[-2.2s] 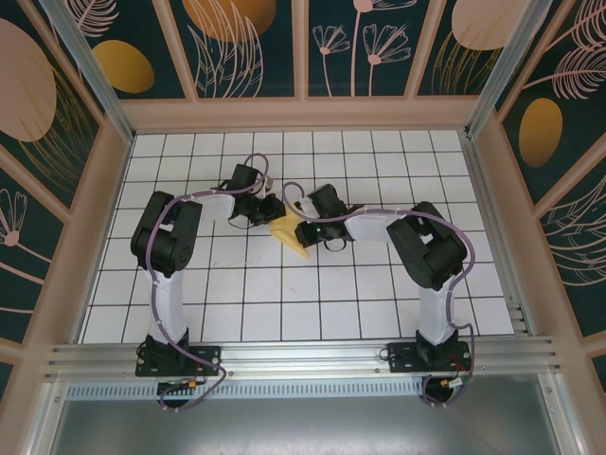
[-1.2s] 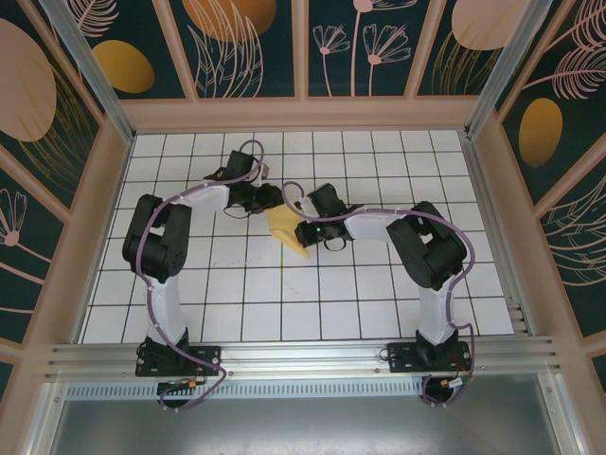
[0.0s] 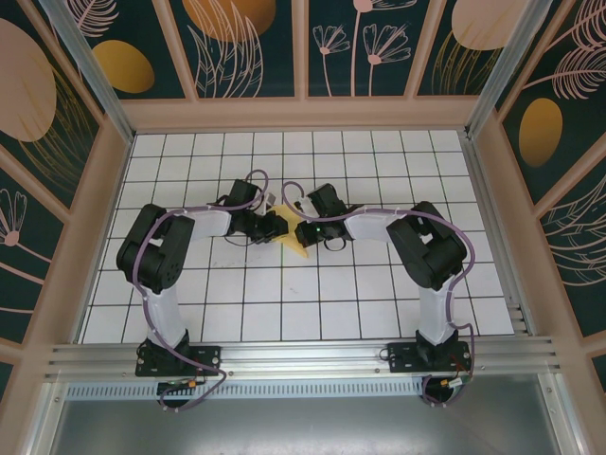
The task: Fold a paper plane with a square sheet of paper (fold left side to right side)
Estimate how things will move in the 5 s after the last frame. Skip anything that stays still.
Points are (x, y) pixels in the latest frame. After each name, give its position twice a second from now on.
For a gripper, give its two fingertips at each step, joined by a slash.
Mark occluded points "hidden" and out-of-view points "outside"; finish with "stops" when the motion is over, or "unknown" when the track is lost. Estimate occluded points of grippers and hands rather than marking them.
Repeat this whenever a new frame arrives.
robot's left gripper: (285, 234)/(289, 232) (285, 237)/(288, 235) (285, 237)/(288, 235) (285, 237)/(288, 235) (285, 237)/(288, 235) (285, 237)/(288, 235) (285, 237)/(288, 235) (285, 237)/(288, 235) (284, 237)/(288, 235) (289, 243)/(292, 242) (293, 250)/(296, 249)
robot's right gripper: (299, 236)/(300, 236) (300, 235)/(300, 235) (299, 224)/(304, 223) (288, 246)/(292, 245) (296, 252)/(299, 252) (301, 256)/(302, 256) (309, 262)/(309, 262) (298, 250)/(299, 250) (302, 254)/(303, 254) stops

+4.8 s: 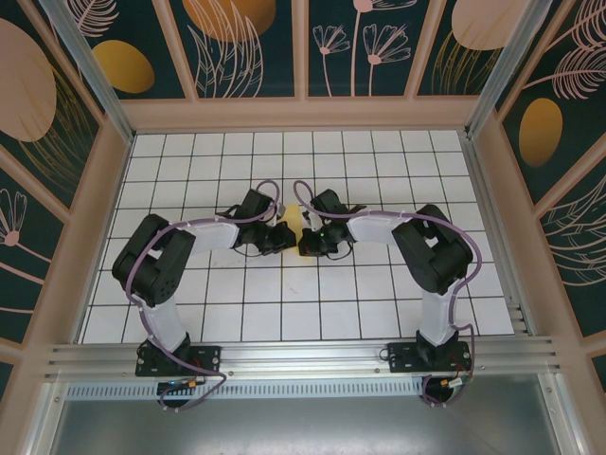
robot's left gripper: (294, 246)/(296, 245) (293, 249)/(295, 248) (286, 237)/(288, 237) (274, 228)/(277, 227) (269, 222)/(272, 221) (287, 241)/(290, 240) (283, 240)/(286, 239) (263, 227)/(269, 225) (262, 235)/(274, 229) stops
robot's right gripper: (302, 254)/(303, 254) (302, 254)/(303, 254) (303, 254)/(303, 254) (303, 254)/(303, 254) (303, 254)/(303, 254) (303, 254)/(303, 254) (303, 254)/(304, 254) (304, 257)/(304, 257) (305, 256)/(308, 256) (306, 232)/(316, 232) (301, 234)/(307, 234)

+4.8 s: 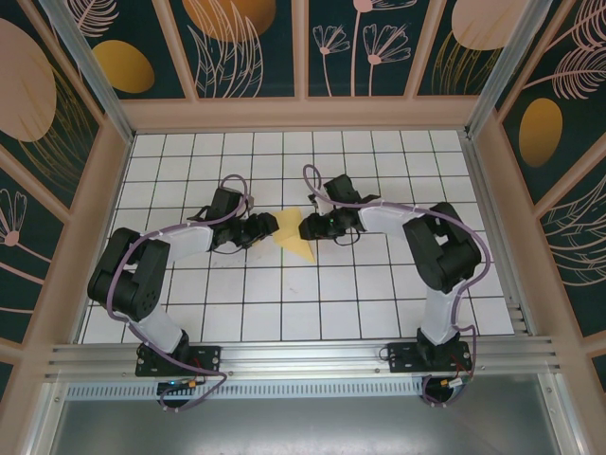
robot's left gripper: (263, 236)/(277, 228) (264, 238)/(277, 230) (272, 240)/(283, 233) (282, 237)/(286, 234) (283, 235)/(285, 234) (283, 234)/(285, 233) (284, 231)/(286, 229) (285, 230)/(287, 228) (283, 229)/(290, 224) (269, 204)/(281, 195) (267, 221)/(273, 216)
robot's right gripper: (301, 235)/(310, 234) (304, 233)/(305, 233) (305, 232)/(306, 232) (305, 232)/(309, 232) (306, 235)/(320, 230) (294, 256)/(310, 247) (296, 253)/(310, 244) (299, 249)/(309, 244) (303, 248)/(308, 246) (301, 251)/(305, 249) (300, 250)/(303, 248)

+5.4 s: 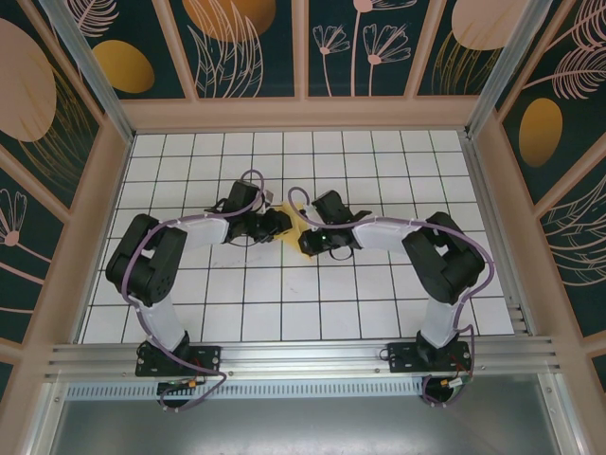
robot's right gripper: (302, 246)/(305, 245) (302, 246)/(305, 245) (302, 248)/(304, 248) (300, 248)/(306, 247) (307, 233)/(315, 232) (304, 217)/(312, 219) (303, 222)/(307, 224) (302, 219)/(303, 219) (303, 222)/(303, 223) stops

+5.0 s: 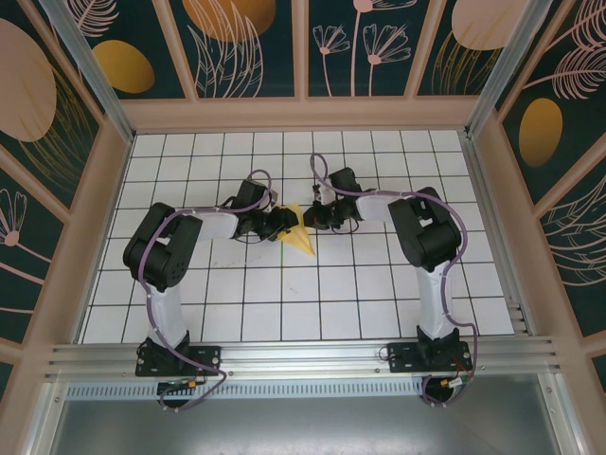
robot's left gripper: (290, 231)/(298, 225) (286, 229)/(295, 223) (290, 216)/(296, 212) (290, 222)/(296, 217) stops
robot's right gripper: (303, 224)/(303, 224) (302, 225)/(303, 225) (301, 225)/(302, 225) (301, 225)/(302, 225) (299, 222)/(302, 223) (301, 216)/(306, 216) (295, 241)/(300, 242) (298, 243)/(303, 244) (300, 246)/(304, 247) (301, 247)/(305, 248) (305, 249)/(308, 249)

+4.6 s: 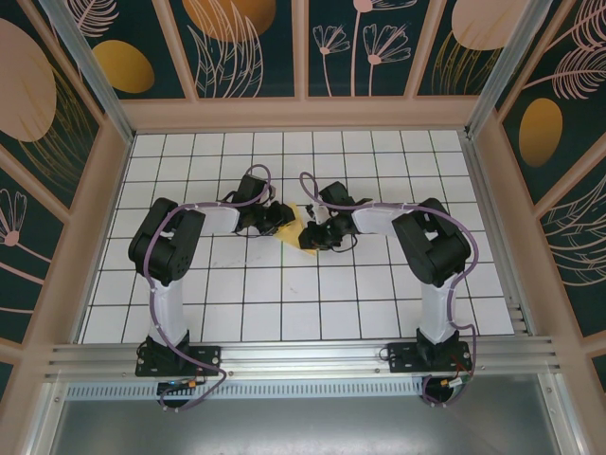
robot's left gripper: (289, 224)/(294, 220) (289, 224)/(294, 220) (290, 224)/(295, 220) (288, 212)/(295, 208) (299, 239)/(304, 237) (304, 245)/(308, 242) (304, 241)/(309, 238) (299, 238)/(304, 235) (290, 227)/(295, 224) (279, 216)/(285, 213) (260, 201)/(265, 198)
robot's right gripper: (301, 247)/(306, 248) (306, 250)/(309, 250) (312, 256)/(314, 257) stops

